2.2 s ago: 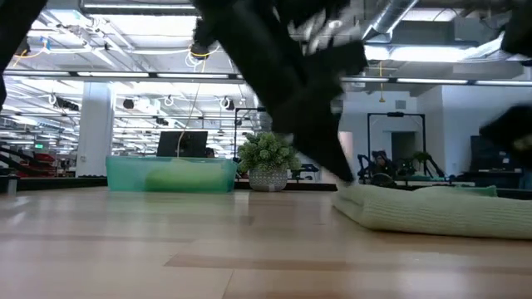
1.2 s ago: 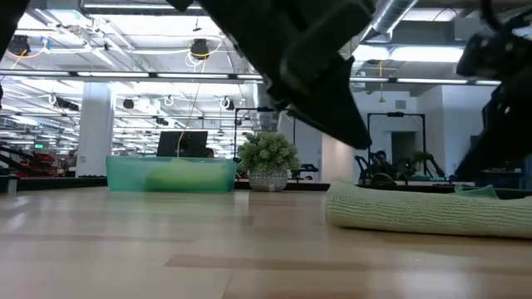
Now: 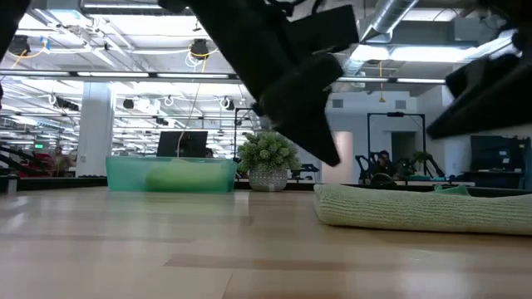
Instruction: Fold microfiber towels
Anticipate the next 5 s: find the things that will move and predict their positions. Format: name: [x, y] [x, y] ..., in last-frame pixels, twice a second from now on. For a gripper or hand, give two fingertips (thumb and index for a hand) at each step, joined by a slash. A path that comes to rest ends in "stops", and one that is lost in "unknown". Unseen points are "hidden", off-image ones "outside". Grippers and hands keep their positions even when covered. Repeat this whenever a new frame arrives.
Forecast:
pale green microfiber towel: [432, 209] [442, 204] [452, 198] [461, 193] [468, 153] [453, 174] [442, 181] [436, 188] [432, 195] [432, 197] [432, 199]
robot's left gripper: [334, 159]/[336, 161] [316, 192]/[318, 194] [311, 182]/[313, 185] [302, 161]/[303, 162] [354, 204]/[354, 207] [343, 225]/[340, 230] [280, 189]/[278, 194] [283, 217]/[281, 223] [285, 217]/[282, 222] [280, 215]/[277, 220] [259, 208]/[256, 213]
robot's right gripper: [448, 129]/[430, 133] [434, 238]/[400, 209] [446, 214]/[438, 210] outside outside [469, 98]/[466, 100] [419, 126]/[417, 128] [368, 150]/[367, 152] [359, 187]/[354, 192] [349, 104]/[342, 126] [312, 162]/[311, 164]

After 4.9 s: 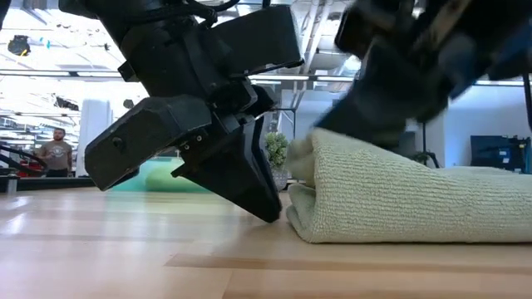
pale green microfiber towel: [432, 199] [432, 200] [432, 200] [432, 200] [435, 200] [434, 202] [428, 204] [421, 203] [440, 209] [382, 131] [318, 116]
robot's left gripper: [277, 213]/[275, 219] [279, 82]/[278, 84] [297, 141]/[297, 142] [334, 79]/[335, 77] [288, 171]/[288, 172] [332, 98]/[333, 96] [308, 212]/[306, 214] [274, 151]/[274, 153] [104, 46]/[102, 49] outside outside
robot's right gripper: [314, 129]/[313, 131] [300, 105]/[299, 107] [442, 151]/[441, 153] [476, 188]/[474, 189] [444, 209]/[444, 210] [413, 143]/[412, 147] [393, 183]/[375, 202] [426, 236]/[400, 240] [438, 229]/[433, 230] [361, 86]/[357, 90] [260, 25]/[259, 27]

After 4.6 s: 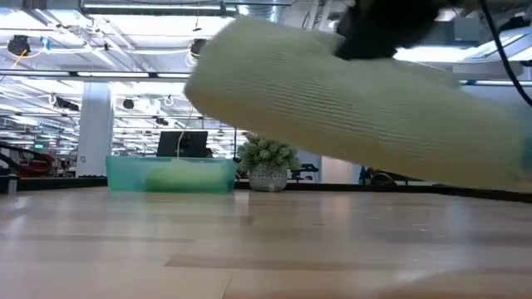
pale green microfiber towel: [366, 111] [306, 117] [246, 123] [198, 130] [202, 143] hidden hidden [188, 155] [188, 156] [189, 157] [191, 160]
human hand: outside outside outside outside [470, 203]/[254, 91] [395, 211]/[246, 176] outside outside outside outside outside
robot's left gripper: outside outside outside outside outside outside outside [155, 58]/[155, 58] [189, 95]/[189, 95] [185, 149]/[185, 149] [203, 139]/[203, 139]
robot's right gripper: [343, 70]/[339, 74] [247, 24]/[247, 26] [203, 75]/[203, 75] [205, 121]/[205, 122] [216, 143]/[215, 143] [214, 138]/[212, 138] [204, 122]/[204, 123] [252, 90]/[250, 95] [272, 89]/[272, 90] [283, 107]/[283, 107] [288, 122]/[288, 122]

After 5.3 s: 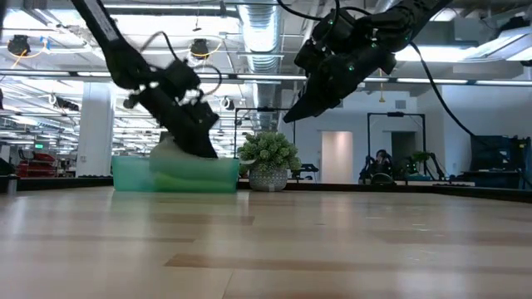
robot's left gripper: [216, 157]/[216, 157] [223, 148]/[223, 148] [183, 138]/[183, 138] [171, 151]/[171, 151] [172, 143]/[172, 143] [179, 158]/[179, 158] [187, 141]/[187, 141] [189, 98]/[189, 98] [186, 74]/[186, 74] [186, 87]/[186, 87] [155, 70]/[155, 70]
robot's right gripper: [286, 118]/[285, 119] [287, 116]/[286, 117] [282, 113]/[281, 114] [283, 116]/[283, 116] [285, 118]/[285, 118] [293, 125]/[293, 125] [293, 121]/[294, 121] [356, 67]/[356, 69] [405, 62]/[405, 63] [420, 67]/[419, 68] [423, 67]/[421, 69]

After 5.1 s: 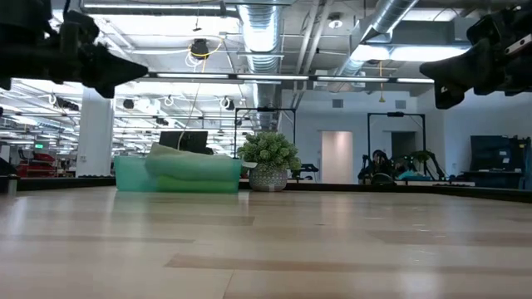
robot's left gripper: [149, 70]/[149, 70] [141, 76]/[141, 76] [140, 72]/[140, 72] [144, 76]/[144, 76] [146, 79]/[146, 79] [147, 80]/[147, 80] [145, 78]/[145, 78] [140, 75]/[140, 75] [139, 75]/[139, 75] [136, 74]/[136, 74] [134, 73]/[134, 73]

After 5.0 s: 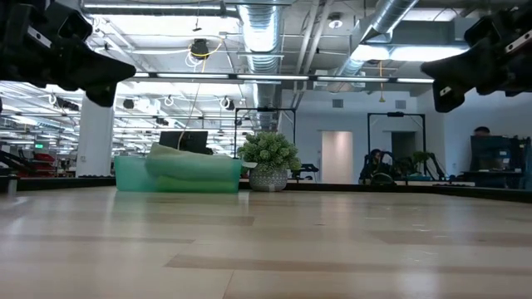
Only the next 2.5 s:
robot's right gripper: [425, 66]/[425, 67] [422, 71]/[418, 76] stops

